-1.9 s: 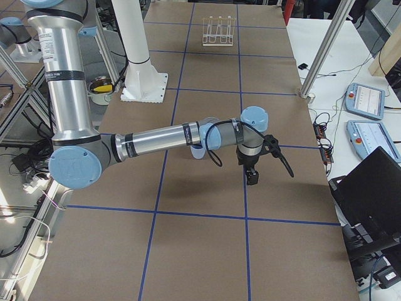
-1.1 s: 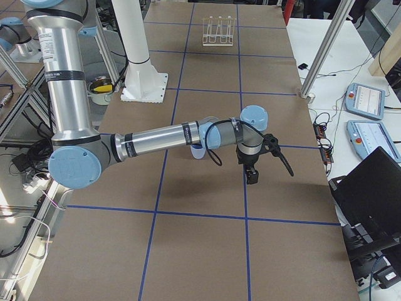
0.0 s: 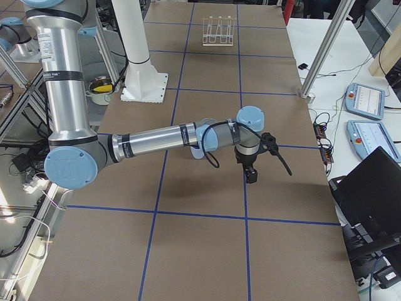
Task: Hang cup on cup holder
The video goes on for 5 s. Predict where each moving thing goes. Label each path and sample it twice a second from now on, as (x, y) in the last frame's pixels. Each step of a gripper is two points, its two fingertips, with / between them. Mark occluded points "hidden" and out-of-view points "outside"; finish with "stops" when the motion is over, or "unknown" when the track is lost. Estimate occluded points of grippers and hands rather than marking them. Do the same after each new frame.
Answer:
robot's right gripper: (240, 163)/(249, 181) (239, 162)/(248, 180) (237, 162)/(247, 179) (224, 152)/(230, 169) (204, 147)/(208, 164) (197, 143)/(201, 160) (196, 144)/(201, 160) (196, 146)/(200, 161) (197, 149)/(200, 158) (200, 148)/(200, 148) (206, 128)/(206, 128)

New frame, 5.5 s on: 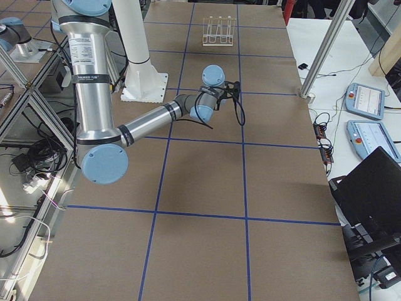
light blue cup: hidden hidden hidden (207, 57) (210, 52) (209, 48) (209, 44) (208, 40) (208, 37) (207, 34) (207, 33)
robot's left gripper: outside/(226, 2) (230, 11)/(230, 11) (229, 18)/(230, 16) (229, 25)/(230, 22) (225, 36)/(229, 27) (221, 37)/(226, 27) (217, 37)/(224, 26) (212, 39)/(219, 26) (210, 39)/(217, 26) (208, 37)/(215, 24) (206, 38)/(213, 24)
robot's right gripper: (218, 101)/(218, 102) (211, 79)/(211, 79) (205, 70)/(205, 71) (205, 65)/(205, 66) (207, 59)/(207, 60) (210, 53)/(210, 53) (209, 53)/(208, 54) (206, 47)/(205, 48) (205, 44)/(205, 45) (204, 42)/(204, 43) (204, 41)/(203, 42)

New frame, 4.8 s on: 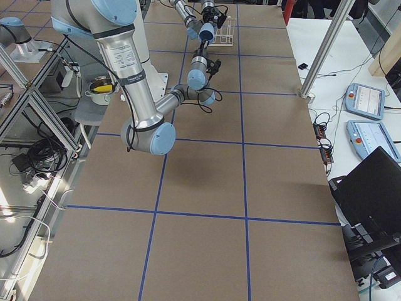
light blue cup: (207, 33) (206, 33) (206, 33) (206, 33) (205, 33) (206, 31) (223, 19) (235, 12) (243, 7) (249, 4) (243, 5)
robot's left gripper: (206, 38)/(214, 24) (204, 38)/(212, 24) (202, 38)/(210, 25) (201, 38)/(209, 25) (202, 37)/(208, 27) (202, 35)/(208, 24) (216, 23)/(222, 12) (239, 7)/outside (249, 2)/outside (245, 1)/(246, 1) (240, 1)/(241, 3)
robot's right gripper: (203, 41)/(203, 41) (204, 41)/(203, 42) (203, 41)/(203, 42) (202, 42)/(202, 42) (204, 39)/(202, 44) (208, 39)/(202, 53) (219, 47)/(214, 62) (238, 73)/(236, 90) (240, 111)/(245, 128) (247, 133)/(253, 151) (254, 144)/(262, 161)

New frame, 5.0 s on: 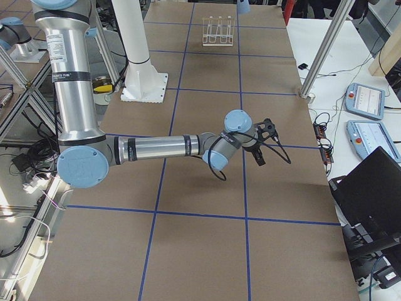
light blue cup: (243, 4) (237, 7) (235, 13) (233, 18) (231, 21) (231, 24) (230, 27) (229, 30) (227, 33) stops
robot's left gripper: (241, 1)/(241, 3) (235, 1)/(236, 6) (234, 7)/(234, 12) (232, 12)/(232, 18) (231, 15)/(231, 21) (230, 19)/(230, 24) (229, 22)/(229, 28) (228, 22)/(228, 29) (230, 16)/(230, 22) (234, 1)/(232, 7) outside/(231, 1)
robot's right gripper: (253, 143)/(262, 161) (248, 146)/(257, 164) (241, 149)/(251, 166) (240, 149)/(250, 166) (240, 149)/(250, 166) (240, 149)/(250, 166) (240, 149)/(250, 166) (240, 148)/(250, 165) (243, 142)/(252, 159) (236, 143)/(244, 161) (229, 151)/(236, 169)

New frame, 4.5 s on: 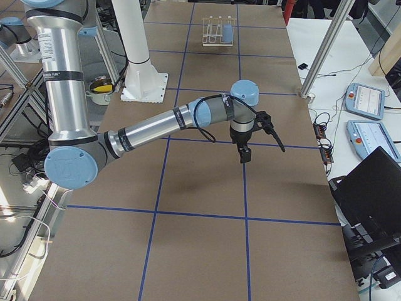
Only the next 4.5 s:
robot's left gripper: outside/(232, 6) outside/(231, 1) outside/(230, 2) outside/(229, 5) (229, 0)/(228, 5) outside/(229, 3) outside/(229, 2) outside/(229, 2) outside/(229, 3) outside/(224, 4)
robot's right gripper: (235, 143)/(243, 161) (228, 152)/(235, 170) (225, 155)/(230, 174) (220, 164)/(224, 185) (216, 172)/(219, 192) (217, 174)/(220, 194) (218, 175)/(221, 195) (217, 174)/(221, 194) stops

